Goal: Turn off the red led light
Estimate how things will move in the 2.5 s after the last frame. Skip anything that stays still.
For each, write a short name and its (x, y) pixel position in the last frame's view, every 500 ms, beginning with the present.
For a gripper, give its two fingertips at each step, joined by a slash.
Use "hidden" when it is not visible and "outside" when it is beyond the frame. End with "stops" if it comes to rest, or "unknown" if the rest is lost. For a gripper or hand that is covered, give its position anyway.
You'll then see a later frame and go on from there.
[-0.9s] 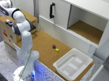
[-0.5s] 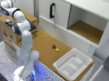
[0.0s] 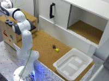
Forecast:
gripper: (8, 17)/(8, 17) (8, 14)/(8, 14) (16, 13)/(10, 13) (21, 14)/(16, 14) (25, 19)/(21, 17) (30, 25)/(26, 22)

